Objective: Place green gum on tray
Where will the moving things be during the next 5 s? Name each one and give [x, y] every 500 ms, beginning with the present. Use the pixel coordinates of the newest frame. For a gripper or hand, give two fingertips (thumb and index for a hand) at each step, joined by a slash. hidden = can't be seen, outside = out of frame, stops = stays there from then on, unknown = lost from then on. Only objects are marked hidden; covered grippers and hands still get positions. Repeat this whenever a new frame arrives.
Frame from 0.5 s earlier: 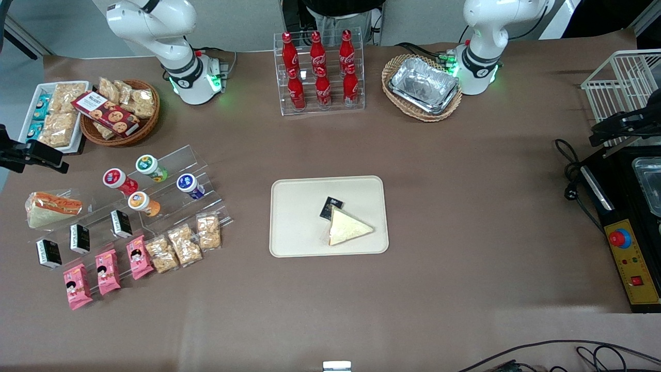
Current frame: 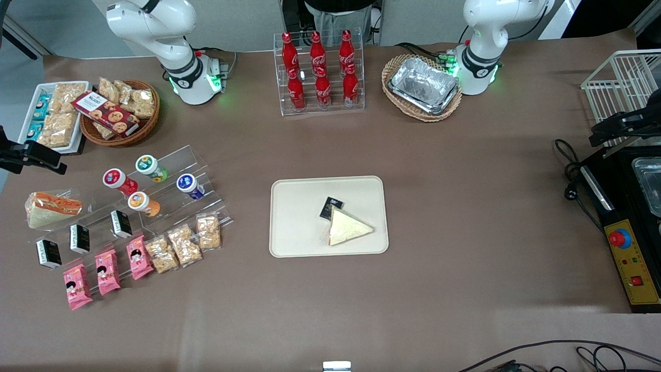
gripper: [25, 169]/[64, 170] [25, 169]/[65, 170] [33, 161]/[71, 161] [64, 140]/[99, 139] [85, 136]/[119, 134] [103, 147]/[135, 146] [123, 157]/[153, 156] [132, 162]/[160, 161] [136, 161]/[164, 161] [138, 164]/[165, 163] [143, 166]/[163, 165]

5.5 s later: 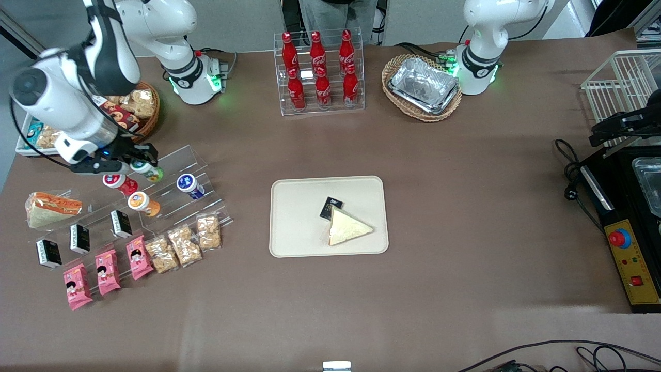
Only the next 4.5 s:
green gum bottle: [147, 169] [127, 147] [206, 134] [259, 159] [292, 181] [295, 188] [293, 191] stops
human hand on the left: outside outside outside [275, 32]/[272, 37] [268, 37]/[266, 43] [268, 41]/[266, 47] stops
human hand on the right: outside outside outside [356, 8]/[358, 13] [349, 22]/[352, 27] [348, 18]/[350, 23] stops
gripper: [137, 165]/[155, 165] [113, 141]/[134, 140] [194, 125]/[216, 126] [257, 157]/[276, 157] [281, 175]/[298, 177] [285, 183]/[302, 184] [282, 188]/[299, 189] [280, 190]/[298, 191] [272, 191]/[299, 193] [239, 185]/[270, 191]

